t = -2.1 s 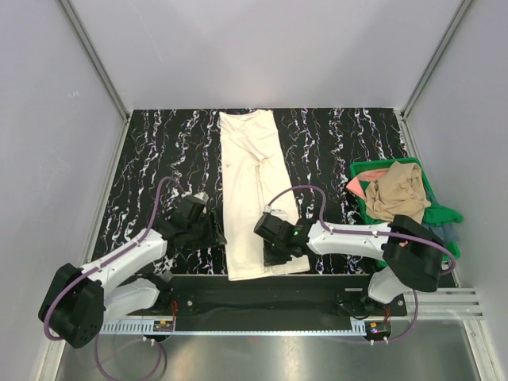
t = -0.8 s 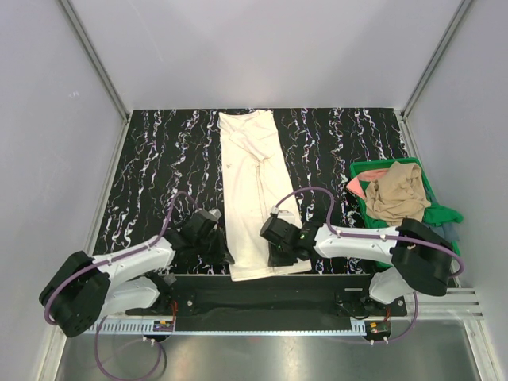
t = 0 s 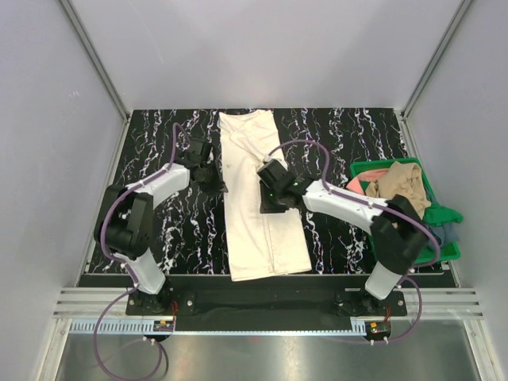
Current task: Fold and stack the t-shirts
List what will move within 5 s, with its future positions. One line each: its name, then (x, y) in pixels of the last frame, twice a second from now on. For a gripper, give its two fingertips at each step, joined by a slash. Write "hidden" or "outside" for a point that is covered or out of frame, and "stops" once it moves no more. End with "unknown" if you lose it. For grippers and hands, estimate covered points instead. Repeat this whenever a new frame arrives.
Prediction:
robot's left gripper: (223, 192)/(227, 191) (223, 175)/(226, 173) (224, 159)/(227, 157) (220, 161)/(224, 159) (213, 154)/(218, 152) (226, 187)/(231, 185) (237, 203)/(242, 202) (237, 204)/(242, 202) (237, 204)/(243, 202) (237, 197)/(243, 196) (232, 197)/(238, 196)
robot's right gripper: (261, 211)/(268, 211) (258, 197)/(264, 197) (260, 193)/(264, 193) (263, 199)/(266, 199) (265, 203)/(268, 203) (267, 203)/(267, 203) (266, 203)/(266, 203) (264, 202)/(264, 202) (263, 202)/(263, 202) (261, 203)/(266, 204) (258, 193)/(264, 194)

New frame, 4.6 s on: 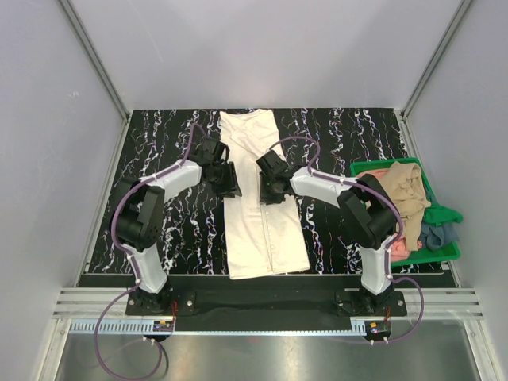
cream t-shirt: (260, 198) (258, 191) stops
robot's left gripper: (235, 195)/(241, 194) (231, 192)/(237, 190) (227, 186)/(233, 184) (217, 218)/(217, 218) (223, 244)/(223, 244) (224, 252)/(224, 252) (224, 253)/(224, 253) (222, 255)/(222, 255) (222, 257)/(222, 257) (225, 238)/(225, 238) (256, 229)/(262, 229)
robot's right gripper: (261, 202)/(266, 203) (258, 193)/(262, 193) (264, 200)/(267, 200) (242, 223)/(242, 223) (237, 233)/(237, 233) (240, 237)/(240, 237) (241, 238)/(241, 238) (241, 238)/(241, 238) (241, 238)/(241, 238) (247, 225)/(247, 225) (291, 234)/(291, 234)

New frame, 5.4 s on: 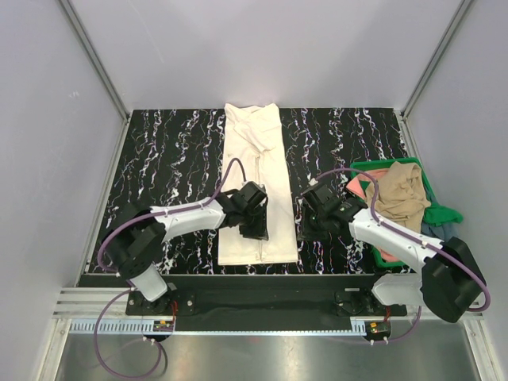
robot's left gripper: (262, 237)/(267, 237) (263, 240)/(263, 240) (264, 237)/(264, 237) (263, 239)/(263, 239) (259, 240)/(259, 240) (259, 240)/(259, 240) (259, 240)/(260, 240) (250, 226)/(259, 226) (214, 253)/(224, 251) (212, 256)/(222, 253) (214, 258)/(220, 257)
robot's right gripper: (299, 238)/(299, 238) (301, 241)/(301, 241) (301, 245)/(301, 245) (297, 251)/(297, 251) (294, 251)/(294, 251) (294, 255)/(294, 255) (295, 258)/(295, 258) stops

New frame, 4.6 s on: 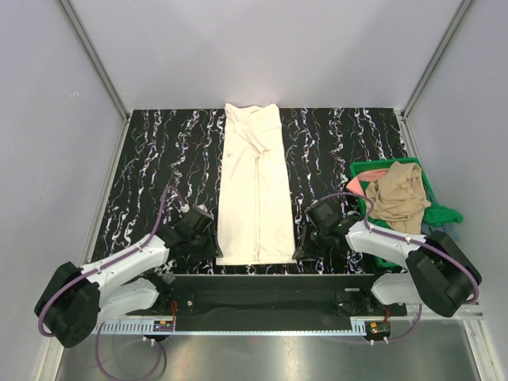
cream t-shirt: (255, 188) (255, 188) (255, 188) (255, 188) (254, 174) (253, 164) (253, 159) (253, 156) stops
robot's left gripper: (212, 256)/(222, 254) (215, 259)/(220, 257) (218, 260)/(218, 260) (223, 256)/(223, 256) (227, 213)/(227, 213) (223, 177)/(223, 177) (225, 168)/(225, 168) (222, 158)/(222, 158) (222, 154)/(223, 153) (208, 167)/(218, 160) (210, 193)/(221, 188)
robot's right gripper: (293, 257)/(297, 259) (293, 259)/(297, 261) (295, 261)/(295, 261) (293, 255)/(293, 255) (279, 219)/(279, 219) (282, 182)/(282, 182) (285, 168)/(285, 168) (284, 158)/(284, 158) (282, 152)/(283, 152) (285, 167)/(297, 169) (284, 184)/(296, 187)

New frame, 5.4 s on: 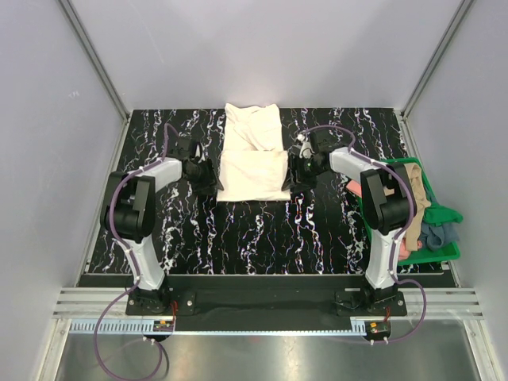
cream t-shirt: (253, 155) (253, 156) (257, 173) (256, 181) stops
robot's left gripper: (212, 193)/(223, 188) (221, 193)/(221, 193) (221, 213)/(221, 213) (212, 226)/(219, 224) (222, 188)/(227, 186) (223, 189)/(229, 187) (214, 174)/(227, 171) (204, 217)/(218, 212) (203, 228)/(216, 220) (206, 230)/(217, 221) (208, 231)/(217, 224)
robot's right gripper: (282, 189)/(294, 191) (287, 198)/(287, 198) (296, 219)/(296, 219) (297, 227)/(303, 229) (292, 203)/(295, 204) (289, 188)/(291, 189) (291, 182)/(301, 186) (299, 218)/(313, 230) (292, 226)/(306, 242) (283, 224)/(294, 239) (288, 227)/(293, 235)

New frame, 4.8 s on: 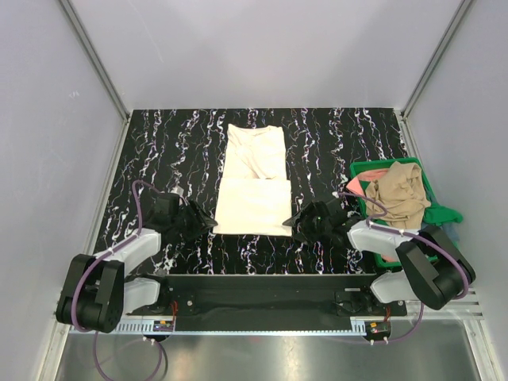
cream t-shirt: (254, 183) (254, 183) (255, 183) (255, 183) (256, 185) (257, 188) (261, 194) (261, 188) (260, 178) (255, 162) (254, 154)
robot's left gripper: (207, 230)/(216, 223) (208, 232)/(218, 225) (210, 232)/(219, 226) (211, 233)/(219, 227) (215, 233)/(215, 233) (218, 229)/(218, 229) (221, 230)/(221, 230) (218, 175)/(218, 175) (229, 140)/(229, 140) (225, 127)/(225, 127) (223, 123)/(226, 121)
robot's right gripper: (284, 223)/(293, 236) (286, 228)/(290, 236) (287, 233)/(289, 237) (288, 235)/(289, 236) (290, 235)/(290, 235) (297, 229)/(297, 229) (301, 227)/(301, 227) (293, 182)/(294, 182) (289, 155)/(290, 155) (289, 141)/(289, 141) (282, 128)/(290, 135)

